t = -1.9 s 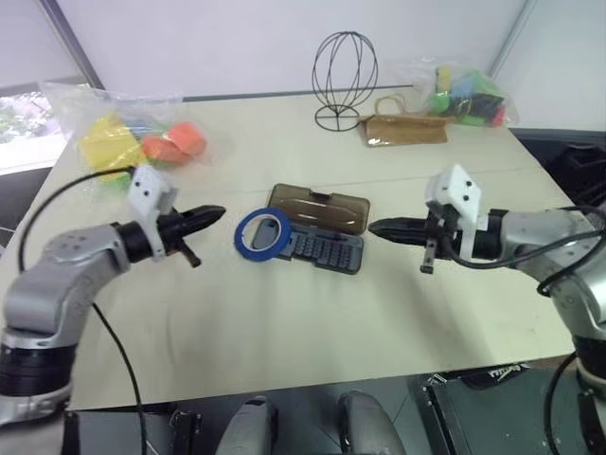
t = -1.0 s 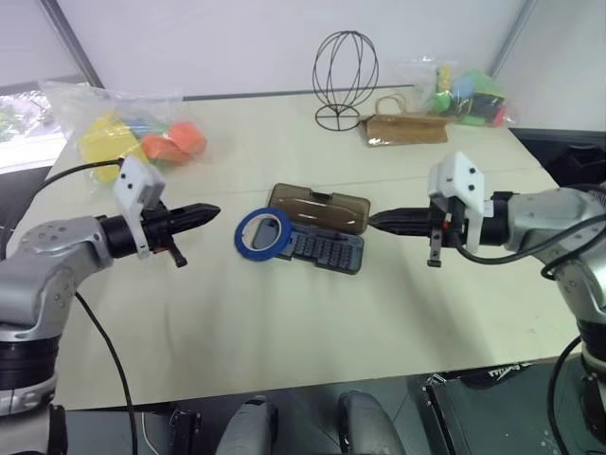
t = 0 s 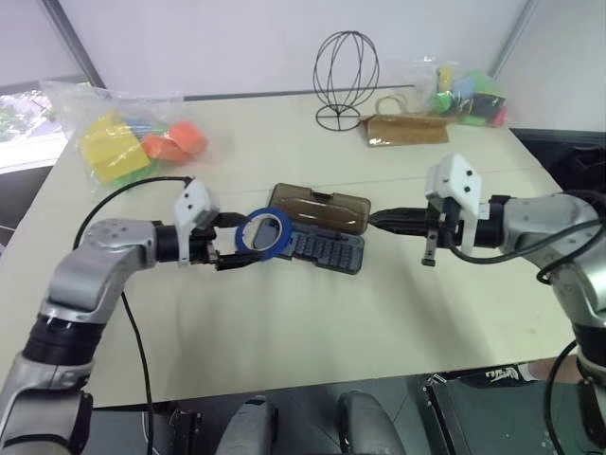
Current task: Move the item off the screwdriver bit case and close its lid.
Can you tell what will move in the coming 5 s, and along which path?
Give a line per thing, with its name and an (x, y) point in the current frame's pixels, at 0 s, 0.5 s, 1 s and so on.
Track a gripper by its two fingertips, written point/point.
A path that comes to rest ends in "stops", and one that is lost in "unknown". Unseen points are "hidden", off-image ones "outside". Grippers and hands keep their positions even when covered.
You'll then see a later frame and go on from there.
blue tape roll: (262, 234) (259, 231) (247, 227) (160, 202) (104, 257) (104, 257) (100, 260) (96, 263) (95, 264) stops
screwdriver bit case with brown lid: (312, 228) (312, 228) (312, 228) (312, 228) (312, 228) (312, 228) (311, 228) (309, 227) (308, 227) (308, 214) (293, 223)
left gripper: (250, 219)/(264, 255) (259, 234)/(267, 252) (255, 236)/(261, 247) (174, 206)/(187, 212) (125, 252)/(138, 251) (158, 202)/(196, 207) (225, 210)/(255, 228) (250, 215)/(277, 237) (247, 216)/(274, 238) (243, 212)/(271, 234) (233, 200)/(262, 222)
right gripper: (367, 218)/(367, 221) (365, 222)/(365, 225) (365, 224)/(365, 227) (364, 225)/(364, 227) (353, 222)/(353, 225) (359, 207)/(357, 212) (364, 192)/(349, 217) (368, 178)/(349, 206) (366, 178)/(351, 203) (365, 188)/(354, 209) (351, 195)/(344, 206)

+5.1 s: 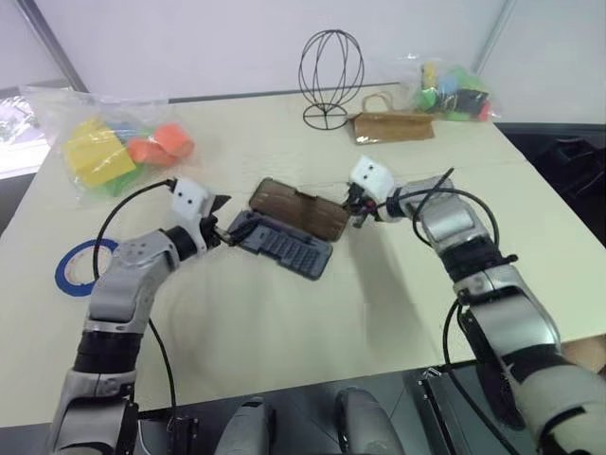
screwdriver bit case with brown lid: (289, 227) (291, 232) (290, 232) (290, 232) (289, 231) (290, 231) (284, 233) (269, 241) stops
left gripper: (231, 197)/(260, 219) (227, 186)/(258, 207) (227, 185)/(258, 206) (227, 185)/(259, 206) (228, 184)/(259, 205) (227, 185)/(259, 205) (224, 184)/(256, 203) (221, 183)/(254, 202) (220, 181)/(252, 201) (223, 172)/(254, 191) (230, 172)/(259, 192)
right gripper: (347, 196)/(341, 206) (330, 207)/(324, 220) (333, 194)/(325, 204) (341, 207)/(332, 215) (348, 220)/(339, 226) (346, 217)/(340, 222) (338, 218)/(332, 224) (325, 223)/(319, 230) (319, 210)/(315, 215) (334, 200)/(333, 207) (329, 201)/(328, 208)

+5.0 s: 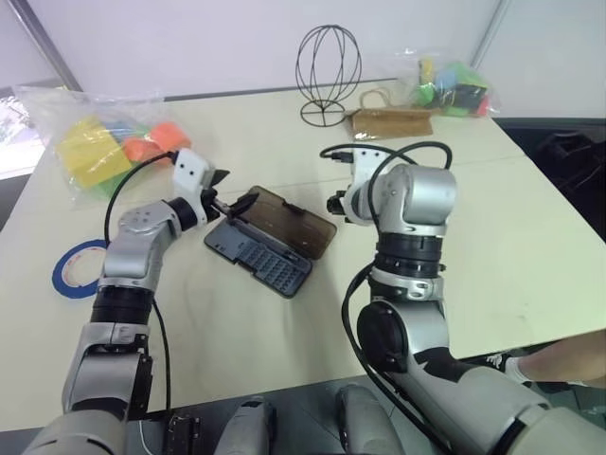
screwdriver bit case with brown lid: (269, 241) (269, 241) (272, 241) (272, 241) (272, 241) (272, 242) (273, 243) (266, 246) (253, 261) (242, 282) (251, 291)
left gripper: (230, 172)/(259, 192) (231, 173)/(261, 194) (233, 177)/(262, 198) (233, 178)/(262, 200) (232, 182)/(261, 202) (228, 181)/(259, 202) (225, 181)/(257, 201) (223, 179)/(254, 199) (218, 175)/(249, 194) stops
right gripper: (329, 201)/(328, 208) (322, 209)/(321, 216) (330, 233)/(331, 241) (327, 225)/(328, 234) (328, 229)/(329, 239) (327, 231)/(327, 241) (329, 228)/(324, 237) (325, 233)/(317, 241) (319, 242)/(313, 249) (311, 253)/(308, 261) (314, 257)/(312, 265)

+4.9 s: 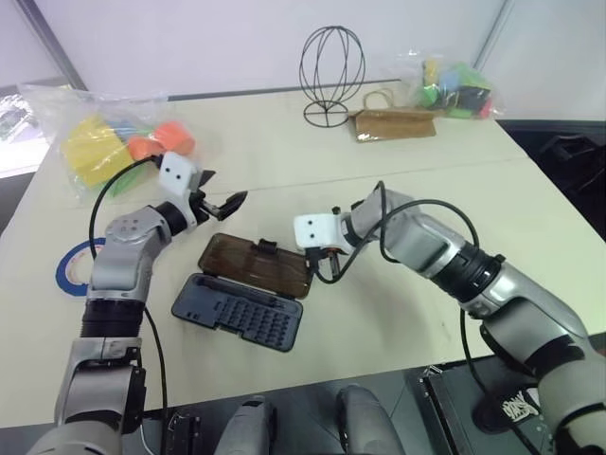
blue tape roll: (90, 266) (99, 262) stops
screwdriver bit case with brown lid: (244, 291) (277, 291) (304, 280) (312, 286) stops
left gripper: (216, 172)/(248, 191) (216, 172)/(248, 191) (218, 172)/(250, 191) (219, 170)/(251, 190) (230, 176)/(260, 196) (248, 193)/(271, 212) (270, 243)/(275, 249) (275, 302)/(275, 305) (278, 311)/(278, 314) stops
right gripper: (311, 258)/(309, 265) (326, 255)/(325, 261) (345, 244)/(344, 251) (356, 247)/(355, 254) (347, 229)/(343, 254) (342, 204)/(338, 244) (348, 191)/(333, 227) (343, 198)/(323, 229) (346, 206)/(328, 236) (338, 222)/(322, 252) (333, 233)/(323, 250)

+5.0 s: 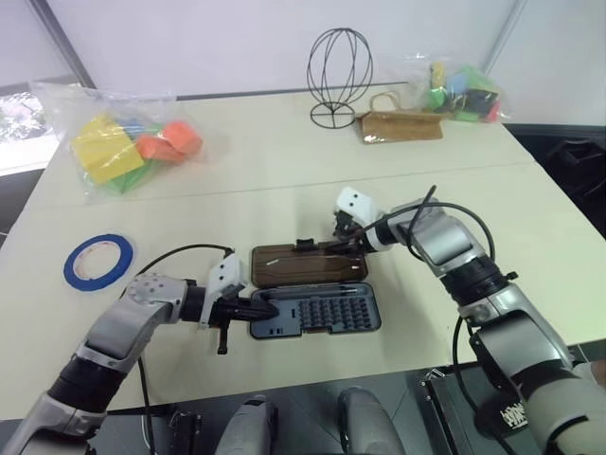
screwdriver bit case with brown lid: (313, 289) (312, 289) (312, 289) (312, 289) (305, 286) (301, 283) (305, 279) (308, 274) (309, 273) (310, 276) (309, 278)
left gripper: (278, 310)/(278, 313) (277, 303)/(277, 306) (278, 299)/(278, 303) (279, 299)/(279, 302) (278, 296)/(278, 300) (274, 283)/(274, 286) (255, 238)/(256, 241) (238, 208)/(239, 211) (260, 228)/(260, 231) (271, 240)/(271, 243) (278, 227)/(278, 230)
right gripper: (333, 233)/(323, 250) (330, 239)/(328, 246) (337, 244)/(327, 261) (335, 238)/(326, 259) (334, 242)/(331, 257) (333, 249)/(335, 257) (332, 240)/(333, 251) (331, 230)/(331, 244) (330, 226)/(330, 241) (343, 205)/(341, 250) (396, 196)/(387, 245)

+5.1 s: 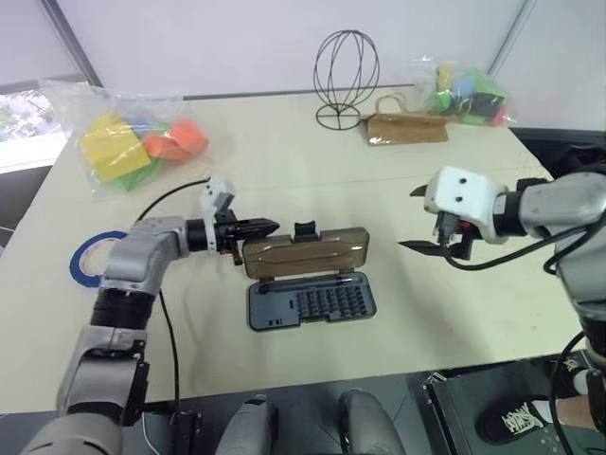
screwdriver bit case with brown lid: (309, 279) (314, 299) (314, 299) (314, 299) (314, 298) (312, 297) stops
left gripper: (279, 224)/(279, 227) (273, 271)/(273, 274) (286, 256)/(286, 259) (307, 254)/(307, 257) (316, 268)/(315, 271) (316, 266)/(315, 269) (316, 265)/(315, 268) (316, 263)/(315, 267) (315, 255)/(314, 258) (291, 235)/(291, 237) (263, 228)/(264, 231)
right gripper: (409, 195)/(398, 243) (402, 199)/(389, 242) (349, 252)/(344, 280) (312, 338)/(311, 344) (312, 334)/(311, 338) (313, 317)/(312, 322) (318, 312)/(317, 317) (324, 307)/(323, 312) (340, 298)/(339, 303) (354, 290)/(353, 294) (370, 283)/(369, 287)

